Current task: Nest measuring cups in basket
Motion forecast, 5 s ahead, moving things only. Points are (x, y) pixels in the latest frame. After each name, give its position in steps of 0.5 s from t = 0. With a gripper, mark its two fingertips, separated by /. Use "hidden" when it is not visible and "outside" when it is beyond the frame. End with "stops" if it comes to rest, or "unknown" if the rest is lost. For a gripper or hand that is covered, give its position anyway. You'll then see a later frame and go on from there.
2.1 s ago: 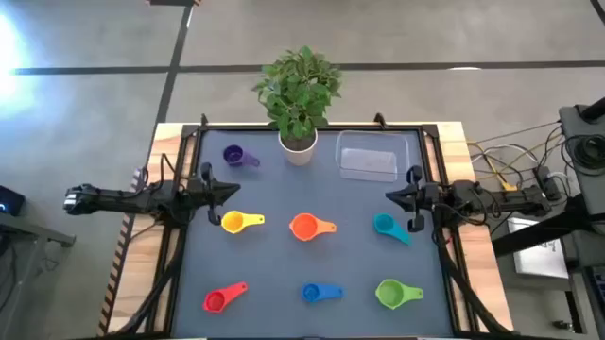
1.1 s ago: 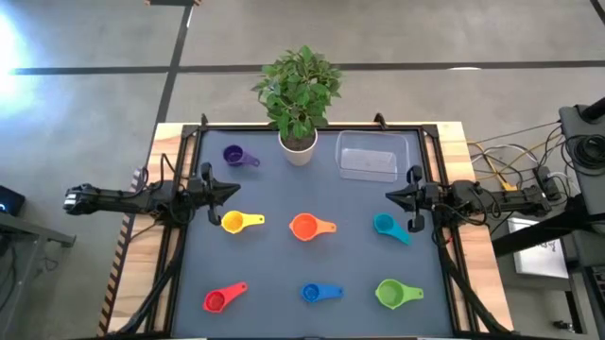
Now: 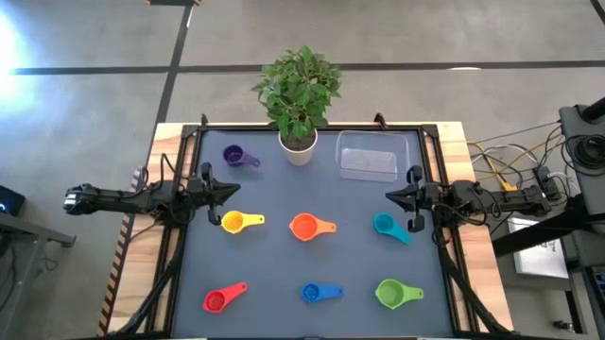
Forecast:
green measuring cup: (398, 294) (398, 294) (398, 294) (398, 294) (398, 294) (398, 294) (398, 294) (398, 294) (385, 282) (364, 263) (342, 244)
robot's right gripper: (382, 199)/(382, 199) (382, 199)/(382, 199) (382, 199)/(382, 199) (383, 197)/(383, 197) (381, 193)/(381, 193) (373, 226)/(373, 226) (398, 266)/(397, 264) (403, 284)/(401, 270) (397, 288)/(395, 275) (386, 276)/(386, 276) (340, 239)/(340, 239)

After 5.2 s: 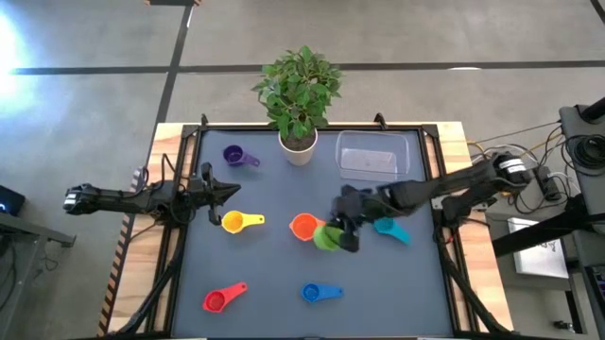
green measuring cup: (334, 236) (316, 229) (311, 227) stops
robot's left gripper: (241, 187)/(241, 187) (241, 187)/(241, 187) (241, 187)/(241, 187) (241, 187)/(241, 187) (241, 187)/(241, 187) (241, 187)/(241, 187) (239, 179)/(239, 179) (239, 168)/(239, 168) (240, 160)/(249, 170) (232, 155)/(241, 166) (233, 159)/(240, 168)
robot's right gripper: (327, 225)/(327, 225) (307, 219)/(307, 219) (307, 215)/(307, 213) (312, 218)/(311, 208) (339, 221)/(336, 211) (362, 219)/(359, 211) (370, 217)/(367, 209) stops

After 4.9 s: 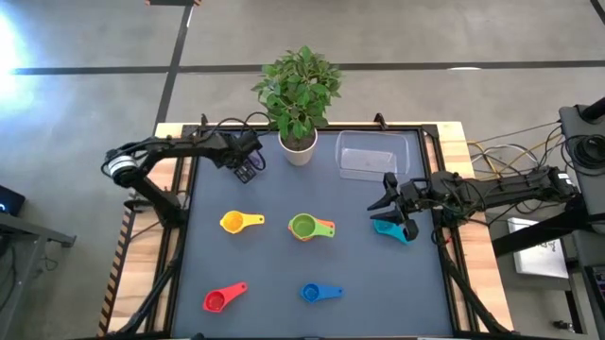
purple measuring cup: (240, 157) (243, 158) (265, 172) (307, 203) (316, 216) (314, 225) (309, 225) stops
yellow measuring cup: (241, 222) (241, 222) (241, 222) (241, 222) (241, 222) (241, 222) (241, 222) hidden hidden (249, 217) (289, 219)
robot's left gripper: (233, 157)/(241, 166) (232, 165)/(232, 166) (265, 188)/(265, 188) (302, 213)/(302, 213) (309, 232)/(309, 232) (307, 230)/(310, 236) (280, 220)/(286, 231) (245, 225)/(252, 234) (235, 226)/(242, 234) (240, 231)/(241, 232) (287, 231)/(287, 231)

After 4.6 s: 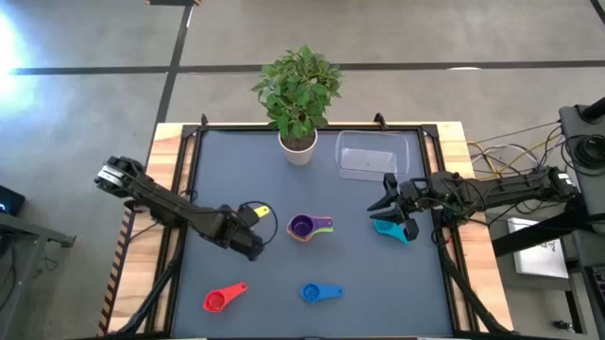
yellow measuring cup: (249, 217) (303, 219) (315, 219) (313, 221) stops
teal measuring cup: (390, 228) (390, 228) (390, 228) (390, 228) (390, 228) (390, 228) (390, 228) (391, 228) (392, 228) (381, 229) (352, 229)
robot's left gripper: (249, 232)/(249, 232) (297, 231)/(297, 231) (308, 230)/(308, 230) (307, 233)/(307, 233) (304, 229)/(306, 236) (307, 215)/(312, 227) (309, 218)/(310, 225) (295, 209)/(296, 215) (300, 211)/(301, 216) (299, 215)/(300, 220) (265, 217)/(267, 222)
robot's right gripper: (370, 216)/(368, 211) (380, 212)/(378, 207) (389, 209)/(387, 205) (387, 210)/(385, 205) (387, 210)/(385, 206) (384, 206)/(384, 202) (393, 212)/(394, 209) (393, 217)/(396, 212) (389, 220)/(393, 215) (381, 218)/(381, 218) (348, 216)/(348, 216)

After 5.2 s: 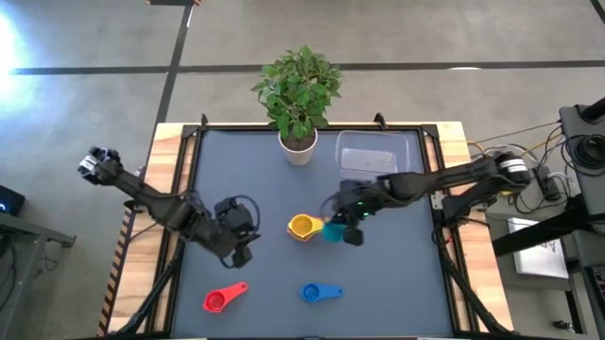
teal measuring cup: (340, 230) (319, 229) (311, 227) stops
red measuring cup: (224, 297) (224, 297) (224, 297) (224, 297) (224, 297) (224, 297) (224, 297) (224, 297) (225, 297) (233, 289) (256, 268)
robot's left gripper: (258, 229)/(260, 234) (250, 246)/(251, 250) (250, 246)/(252, 251) (250, 247)/(252, 252) (250, 249)/(251, 254) (245, 265)/(246, 270) (219, 284)/(222, 289) (210, 286)/(216, 296) (212, 290)/(216, 298) (218, 290)/(218, 291) (250, 263)/(250, 263)
robot's right gripper: (332, 221)/(332, 221) (310, 220)/(310, 220) (301, 219)/(301, 219) (303, 224)/(302, 219) (313, 222)/(311, 215) (341, 232)/(339, 224) (361, 242)/(357, 234) stops

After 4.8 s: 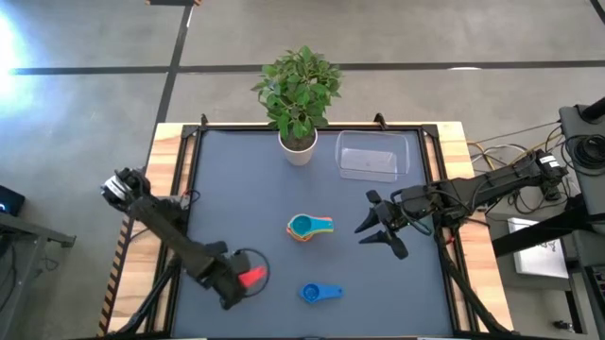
red measuring cup: (245, 280) (273, 251) (301, 222) (307, 219) stops
robot's left gripper: (231, 278)/(231, 278) (277, 238)/(277, 238) (294, 206)/(294, 206) (298, 215)/(298, 215) (301, 210)/(300, 211) (303, 207)/(302, 215) (305, 206)/(305, 212) (299, 178)/(300, 185) (301, 185)/(301, 191) (303, 190)/(303, 196) (299, 185)/(300, 191)
robot's right gripper: (359, 242)/(356, 233) (359, 241)/(356, 234) (360, 241)/(357, 235) (358, 238)/(356, 231) (358, 237)/(356, 231) (358, 235)/(356, 228) (360, 238)/(358, 231) (348, 247)/(347, 240) (336, 270)/(334, 263) (329, 296)/(324, 280) (327, 299)/(322, 281)

